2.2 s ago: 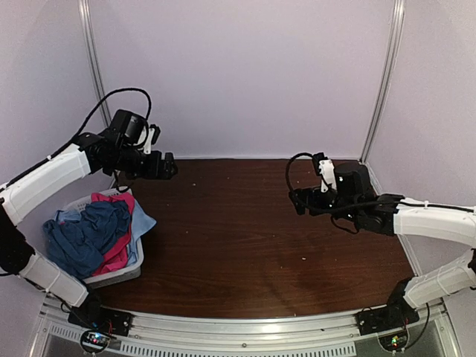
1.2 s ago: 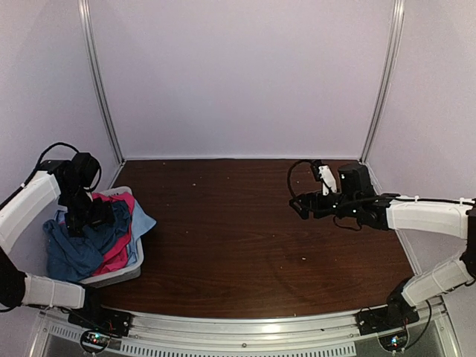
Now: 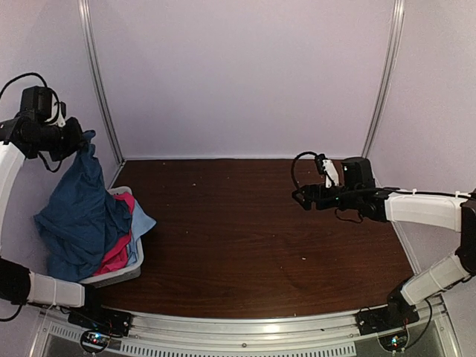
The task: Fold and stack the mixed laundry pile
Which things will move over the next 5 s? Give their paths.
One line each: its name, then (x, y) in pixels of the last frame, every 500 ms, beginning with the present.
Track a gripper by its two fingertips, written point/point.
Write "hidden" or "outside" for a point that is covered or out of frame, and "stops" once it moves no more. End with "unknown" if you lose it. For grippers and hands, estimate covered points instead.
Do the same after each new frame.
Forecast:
dark blue shirt: (81, 219) (156, 152) (254, 166) (271, 216) (270, 215) (268, 214) (266, 213) (263, 212) (256, 210) (248, 208) (245, 203)
left gripper: (84, 143)/(84, 139) (183, 54)/(183, 51) (255, 102)/(255, 98) (222, 174)/(223, 170) (211, 181)/(212, 178) (200, 189)/(202, 187) (190, 197)/(193, 195) (194, 164)/(195, 162) (194, 151)/(194, 148) (192, 145)/(192, 142) (189, 141)/(189, 138)
right gripper: (293, 197)/(292, 193) (306, 183)/(305, 179) (318, 179)/(318, 175) (319, 194)/(318, 190) (319, 203)/(318, 199) (319, 211)/(319, 207) (319, 220)/(319, 215) (315, 210)/(313, 206) (301, 216)/(299, 212) (284, 228)/(282, 224) (280, 224)/(279, 220)

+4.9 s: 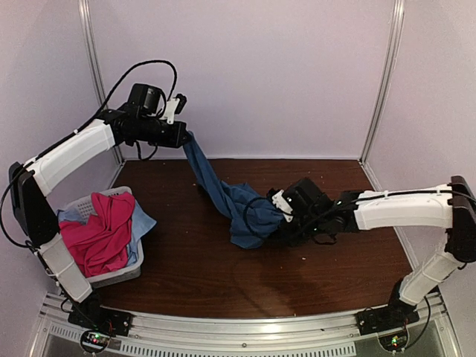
dark blue shirt: (242, 206) (258, 194) (257, 177) (262, 134) (275, 160) (272, 164) (277, 144) (280, 129) (263, 195) (259, 231) (261, 234)
left gripper: (190, 139)/(190, 136) (179, 158)/(180, 155) (176, 146)/(177, 143) (171, 90)/(171, 86) (153, 82)/(153, 78) (151, 77)/(151, 73) (137, 69)/(137, 65) (126, 63)/(125, 60) (157, 97)/(157, 93) (184, 154)/(185, 150) (189, 170)/(192, 166)
right gripper: (269, 238)/(268, 234) (330, 163)/(330, 159) (341, 143)/(341, 140) (365, 89)/(365, 85) (398, 82)/(399, 78) (407, 70)/(408, 66) (423, 68)/(424, 64) (433, 71)/(435, 66) (381, 111)/(382, 108) (336, 157)/(335, 152) (331, 175)/(329, 171)

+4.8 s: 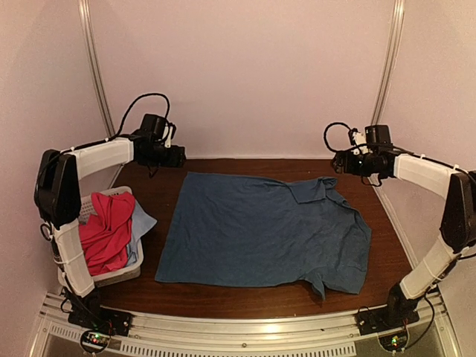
dark blue shirt: (261, 234) (261, 234) (261, 233) (260, 233) (260, 233) (260, 232) (261, 229) (262, 228) (263, 227) (270, 222) (277, 217)
left gripper: (184, 161)/(185, 157) (201, 190)/(207, 186) (186, 181)/(191, 178) (182, 177)/(186, 175) (186, 177)/(189, 175) (187, 178)/(190, 176) (187, 178)/(190, 176) (188, 177)/(191, 175) (189, 178)/(192, 176) (185, 180)/(190, 177) (182, 182)/(187, 179)
right gripper: (333, 165)/(332, 161) (325, 197)/(323, 192) (329, 181)/(328, 178) (327, 180)/(326, 177) (319, 188)/(317, 184) (320, 188)/(318, 185) (315, 161)/(314, 158) (311, 160)/(309, 157) (318, 150)/(316, 146) (322, 160)/(321, 157) (327, 170)/(325, 167)

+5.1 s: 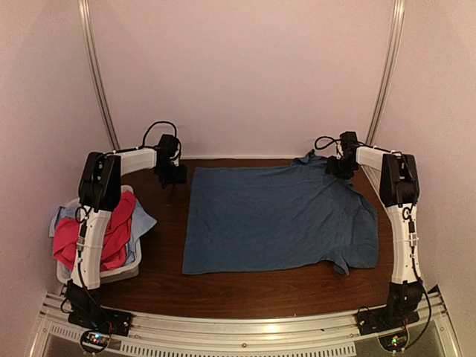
dark blue shirt: (279, 216) (280, 215) (278, 215) (265, 213) (265, 213) (265, 213) (265, 213) (259, 204) stops
left gripper: (181, 182)/(187, 179) (207, 176)/(213, 172) (205, 185)/(210, 181) (192, 183)/(195, 181) (191, 183)/(195, 180) (188, 182)/(193, 179) (191, 215)/(197, 210) (182, 197)/(186, 195) (236, 236)/(242, 232) (293, 277)/(300, 272) (300, 276)/(308, 270)
right gripper: (328, 172)/(326, 169) (341, 174)/(340, 171) (339, 175)/(337, 172) (330, 179)/(327, 176) (345, 172)/(340, 168) (327, 183)/(322, 180) (324, 216)/(320, 213) (318, 206)/(316, 204) (329, 211)/(326, 208) (340, 217)/(336, 213) (333, 214)/(330, 212)

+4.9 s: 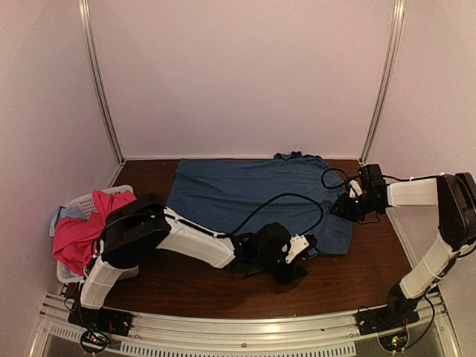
dark blue shirt: (258, 203) (258, 203) (258, 203) (258, 203) (258, 203) (258, 206) (257, 209) (257, 213) stops
left gripper: (299, 278)/(307, 272) (309, 264)/(315, 257) (306, 265)/(314, 259) (305, 272)/(310, 267) (313, 261)/(316, 256) (302, 248)/(304, 244) (286, 235)/(287, 231) (269, 221)/(270, 218) (233, 214)/(235, 210) (198, 232)/(202, 227) (166, 253)/(174, 248)
right gripper: (333, 214)/(330, 211) (332, 216)/(329, 213) (330, 216)/(327, 214) (330, 214)/(327, 211) (330, 215)/(327, 212) (328, 220)/(325, 217) (325, 226)/(322, 222) (322, 232)/(319, 227) (316, 250)/(313, 245) (319, 249)/(316, 245) (339, 235)/(337, 231)

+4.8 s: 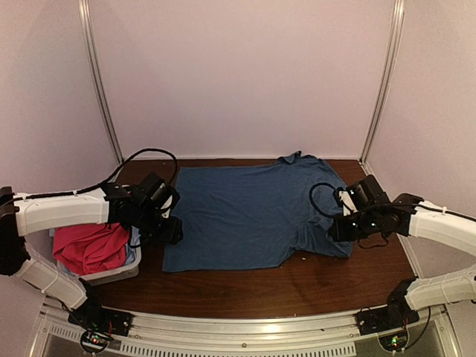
dark blue shirt: (257, 213) (257, 213) (257, 213) (257, 213) (257, 213) (258, 211) (260, 206) (260, 202) stops
left gripper: (176, 242)/(182, 237) (160, 263)/(169, 258) (166, 268)/(176, 266) (166, 271)/(172, 270) (166, 271)/(170, 270) (161, 257)/(165, 256) (159, 244)/(163, 243) (165, 240)/(170, 239) (169, 225)/(173, 223) (171, 216)/(175, 215) (170, 214)/(174, 213)
right gripper: (330, 236)/(328, 232) (345, 234)/(344, 231) (346, 235)/(344, 232) (346, 235)/(344, 232) (346, 235)/(344, 232) (350, 225)/(349, 222) (352, 211)/(352, 207) (351, 192)/(350, 188) (342, 184)/(341, 181) (333, 184)/(333, 180) (326, 184)/(324, 181)

